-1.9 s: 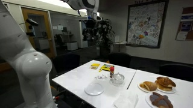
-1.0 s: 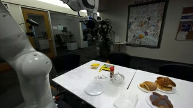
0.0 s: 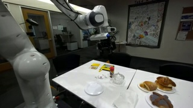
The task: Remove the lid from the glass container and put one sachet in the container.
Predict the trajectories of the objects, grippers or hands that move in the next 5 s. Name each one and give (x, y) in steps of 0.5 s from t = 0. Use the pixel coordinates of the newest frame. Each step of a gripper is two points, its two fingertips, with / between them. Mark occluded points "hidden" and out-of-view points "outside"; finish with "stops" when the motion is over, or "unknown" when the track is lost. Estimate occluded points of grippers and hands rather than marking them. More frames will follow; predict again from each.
gripper: (113, 55)/(104, 54) (113, 58)/(104, 58) (116, 58)/(106, 58) (120, 63)/(111, 63) (121, 63)/(112, 62) (125, 69)/(116, 68) (128, 73)/(119, 71) (127, 73)/(118, 71) (127, 73)/(118, 71) (123, 71)/(114, 70) (118, 72)/(110, 72)

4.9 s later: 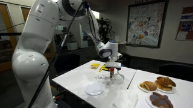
gripper: (118, 72)/(110, 71) (120, 72)/(112, 71) (121, 71)/(112, 70) (122, 72)/(113, 70) (123, 73)/(115, 72) (124, 74)/(115, 72) (121, 74)/(117, 73) (118, 73)/(118, 73) (119, 72)/(116, 72) (122, 69)/(114, 69) (121, 71)/(113, 70)

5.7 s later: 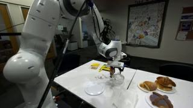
glass lid: (118, 77) (118, 77) (118, 77) (118, 77) (118, 77) (118, 77) (119, 77) (120, 77) (120, 77) (121, 75) (121, 71)
gripper: (121, 73)/(115, 72) (118, 74)/(117, 74) (119, 74)/(117, 73) (122, 74)/(115, 73) (123, 74)/(114, 72) (124, 74)/(115, 72) (123, 74)/(117, 73) (121, 73)/(120, 73) (121, 73)/(120, 73) (122, 72)/(121, 72) (122, 67)/(120, 67)

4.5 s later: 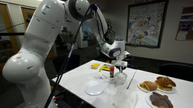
glass lid: (121, 75) (121, 70) (123, 69) (126, 72) (127, 76) stops
gripper: (122, 72)/(121, 71) (122, 67)/(121, 67) (125, 66)/(123, 65) (128, 70)/(126, 69) (129, 72)/(126, 71) (130, 68)/(123, 67) (125, 61)/(118, 60) (119, 60)/(111, 59) (110, 62)/(103, 61) (103, 68)/(96, 66) (103, 73)/(95, 72)

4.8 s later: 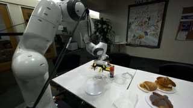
small white sachet: (101, 78) (101, 78) (101, 78) (101, 78) (101, 78) (102, 78) (103, 75) (104, 70) (106, 68) (114, 72) (121, 75)
gripper: (102, 71)/(95, 70) (104, 74)/(97, 73) (105, 75)/(98, 74) (105, 76)/(98, 76) (103, 78)/(99, 77) (102, 77)/(101, 77) (104, 74)/(103, 74) (104, 69)/(104, 69) (107, 67)/(106, 67) (116, 71)/(115, 71) (121, 74)/(121, 74)

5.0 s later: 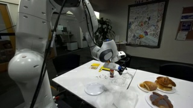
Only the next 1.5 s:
small white sachet: (121, 75) (120, 76) (120, 80) (120, 81)
gripper: (121, 74)/(121, 74) (122, 74)/(121, 74) (121, 75)/(117, 74) (122, 73)/(114, 71)

